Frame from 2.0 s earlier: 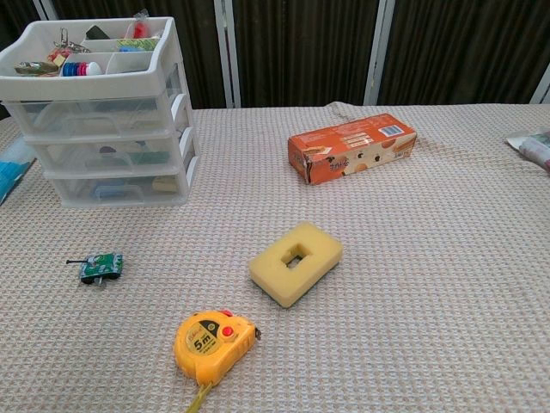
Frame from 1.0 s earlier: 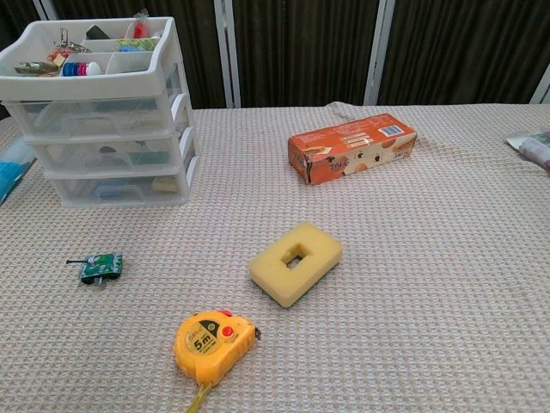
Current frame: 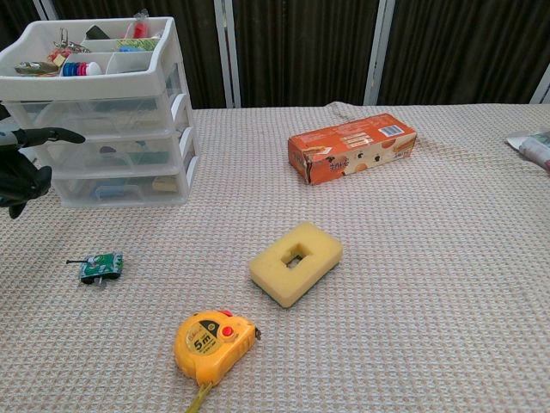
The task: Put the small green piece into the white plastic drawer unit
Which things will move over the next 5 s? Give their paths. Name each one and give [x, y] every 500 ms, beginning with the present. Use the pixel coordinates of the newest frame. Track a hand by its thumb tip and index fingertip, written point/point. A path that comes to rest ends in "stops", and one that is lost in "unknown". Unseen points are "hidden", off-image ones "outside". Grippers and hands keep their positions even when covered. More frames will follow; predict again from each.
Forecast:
translucent plastic drawer: [100, 108] [100, 108] [100, 108] [104, 108] [95, 120] [90, 127] [90, 127] [90, 127] [87, 136] [82, 148] [79, 153]
five-fingered robot hand: [14, 217]/[84, 140] [45, 199]/[105, 125] [65, 205]/[116, 132] [79, 203]/[125, 134] [52, 220]/[112, 158] [9, 207]/[74, 144] [0, 160]/[25, 98] [0, 161]/[32, 115] [0, 178]/[36, 147] [0, 195]/[28, 172] [0, 163]/[32, 114]

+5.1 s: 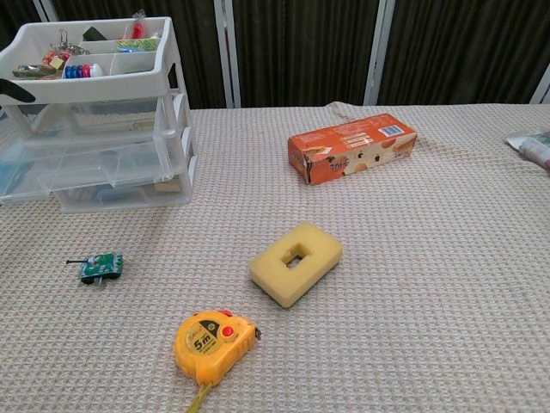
five-fingered robot hand: [0, 155]/[34, 99] [0, 180]/[25, 122] [0, 269]/[38, 209] [21, 293]/[85, 237] [70, 280]/[119, 239] [68, 279]/[115, 242] [78, 284]/[123, 247] [86, 285]/[129, 250] [95, 289]/[132, 258] [94, 286]/[120, 267] [87, 282]/[109, 270]

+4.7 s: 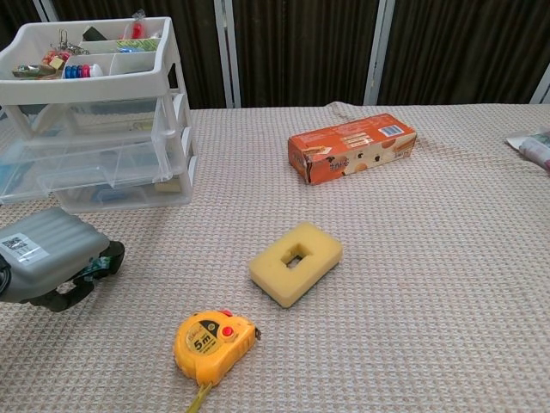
small green toy tank: [95, 266] [88, 264] [84, 264] [80, 264] [79, 255] [88, 186] [85, 120] [76, 146] stops
five-fingered robot hand: [91, 284]/[113, 270] [84, 281]/[106, 269] [81, 280]/[103, 269] [76, 279]/[99, 269] [74, 273]/[102, 260] [81, 201]/[112, 187] [63, 106]/[93, 98] [45, 97]/[60, 98] [38, 93]/[64, 82] [10, 128]/[63, 110] [0, 184]/[52, 187]

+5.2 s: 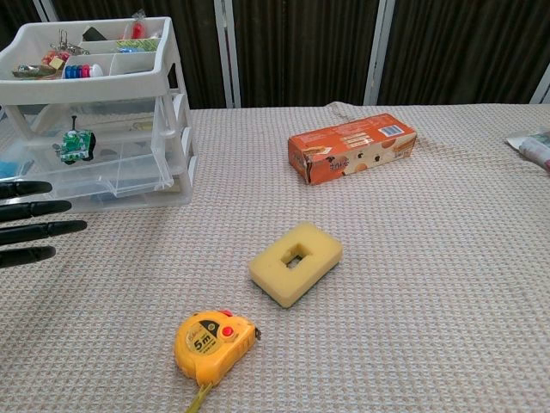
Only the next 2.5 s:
small green toy tank: [77, 146] [81, 127] [90, 114] [98, 105] stops
translucent plastic drawer: [82, 158] [80, 137] [88, 122] [96, 112] stops
five-fingered robot hand: [0, 182]/[52, 187] [0, 148]/[46, 147] [0, 125]/[40, 124] [0, 116]/[45, 116] [0, 107]/[35, 102] [0, 99]/[16, 87]

